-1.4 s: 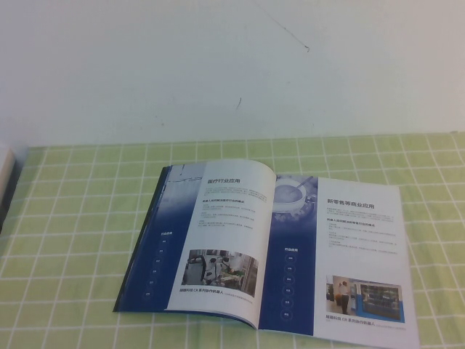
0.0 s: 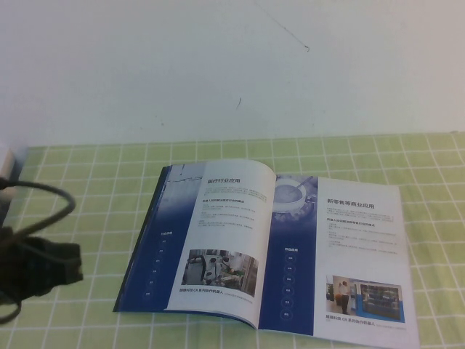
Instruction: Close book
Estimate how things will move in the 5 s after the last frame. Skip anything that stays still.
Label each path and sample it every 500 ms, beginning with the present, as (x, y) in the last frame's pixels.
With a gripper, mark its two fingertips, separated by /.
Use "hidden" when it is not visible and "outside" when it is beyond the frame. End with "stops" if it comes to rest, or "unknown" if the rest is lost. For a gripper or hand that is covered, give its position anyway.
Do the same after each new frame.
blue and white book: (267, 251) (267, 251) (267, 251) (267, 251) (267, 251) (267, 251) (276, 248) (307, 248) (336, 246) (339, 253) (341, 257)
left gripper: (79, 249)/(82, 276) (110, 221)/(110, 240) (145, 207)/(142, 218) (167, 230)/(163, 240) (163, 222)/(159, 232) (162, 219)/(159, 230) (182, 226)/(179, 237) (237, 232)/(232, 244) (305, 207)/(298, 230) (252, 179)/(244, 196) (165, 147)/(170, 177)
right gripper: outside outside (396, 307)/(407, 326) (396, 307)/(407, 326) (396, 307)/(407, 326) (396, 307)/(407, 326) (395, 307)/(407, 325) (395, 306)/(406, 325) (393, 305)/(404, 324) (420, 259)/(438, 299) (436, 232)/(459, 285)

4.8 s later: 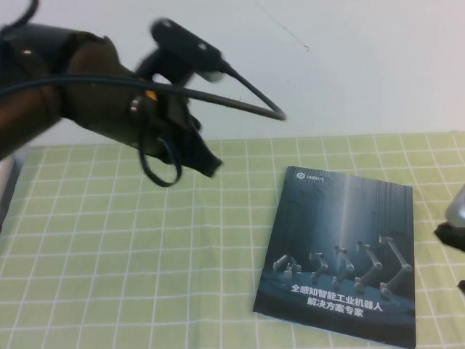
left gripper: (220, 162)/(212, 176) (83, 125)/(108, 178) (115, 251)/(118, 344) (93, 280)/(95, 346) (71, 309)/(73, 348) (6, 310)/(4, 348) outside outside outside outside outside

